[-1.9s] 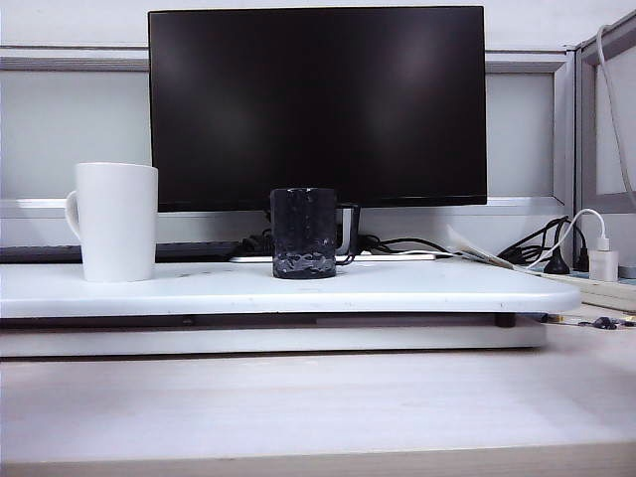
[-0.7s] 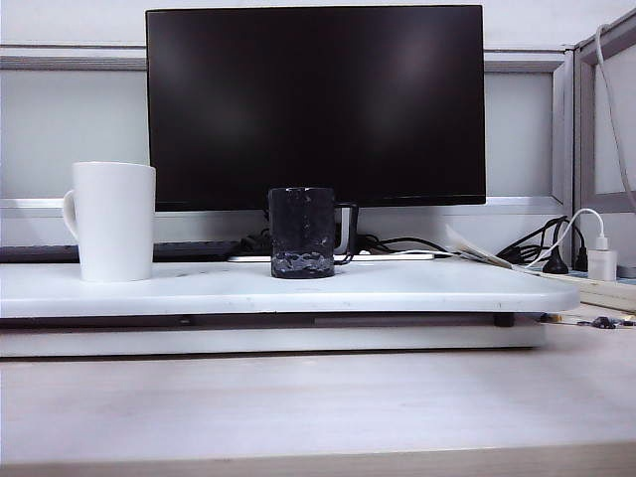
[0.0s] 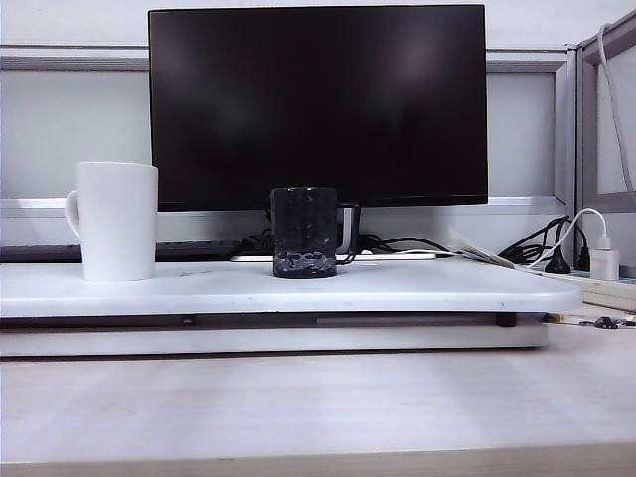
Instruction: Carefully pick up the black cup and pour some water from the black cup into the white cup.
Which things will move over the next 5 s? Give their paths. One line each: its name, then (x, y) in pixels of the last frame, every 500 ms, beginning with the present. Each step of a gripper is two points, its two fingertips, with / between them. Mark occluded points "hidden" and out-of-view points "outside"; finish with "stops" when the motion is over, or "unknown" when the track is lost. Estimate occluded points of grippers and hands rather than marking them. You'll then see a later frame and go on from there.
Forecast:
black glass cup: (308, 233) (308, 233) (308, 233) (306, 232) (305, 232) (317, 230) (292, 125) (236, 92) (194, 115) (188, 121) (195, 122)
robot's left gripper: outside (30, 114)/(93, 90) (67, 124)/(128, 109) (39, 126)/(108, 119) (37, 127)/(106, 121) (37, 127)/(106, 121) (32, 112)/(103, 108) (38, 65)/(108, 57) (46, 126)/(116, 112) (35, 140)/(107, 127) (29, 140)/(103, 129)
robot's right gripper: outside (398, 137)/(449, 144) (356, 201)/(403, 206) (334, 217)/(380, 220) (329, 227)/(370, 229) (349, 223)/(351, 223) (333, 121)/(335, 121) (277, 35)/(280, 36) (214, 107)/(217, 107) (216, 102)/(218, 102) (214, 86)/(217, 84)

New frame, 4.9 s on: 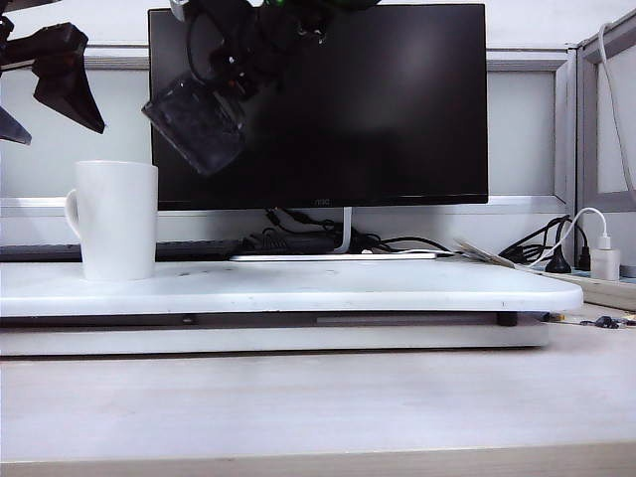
black glass cup: (196, 122) (192, 121) (182, 121) (185, 113) (188, 103) (189, 99) (176, 94) (205, 68) (317, 28) (368, 56) (323, 190)
robot's left gripper: (28, 140)/(103, 129) (28, 140)/(103, 129) (24, 142)/(99, 133) (23, 144)/(98, 135) (23, 145)/(98, 135) (23, 145)/(98, 135) (23, 145)/(98, 135) (20, 134)/(96, 124) outside/(61, 5) outside outside/(55, 37)
robot's right gripper: (218, 90)/(220, 89) (207, 85)/(209, 83) (194, 84)/(196, 82) (194, 69)/(195, 66) (191, 64)/(192, 60) (191, 56)/(192, 53) (188, 54)/(189, 51) (247, 39)/(250, 38) outside (416, 84)/(419, 84) (359, 184)/(362, 184)

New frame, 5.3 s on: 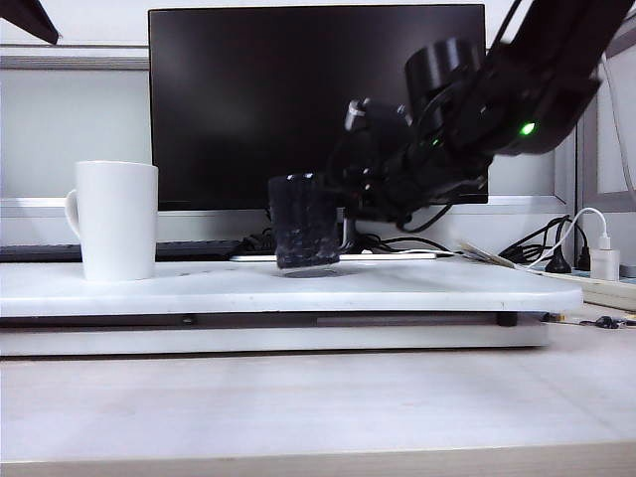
black glass cup: (308, 221) (304, 229) (305, 231) (302, 232) (297, 233) stops
robot's left gripper: outside/(55, 37) outside/(52, 44) outside/(47, 58) outside/(45, 63) outside/(43, 60) outside outside outside outside outside outside
robot's right gripper: (343, 215)/(346, 215) (338, 223)/(341, 223) (342, 231)/(345, 231) (327, 243)/(364, 245) (337, 194)/(373, 196) outside outside (546, 69)/(590, 94) (583, 272)/(628, 279) outside outside

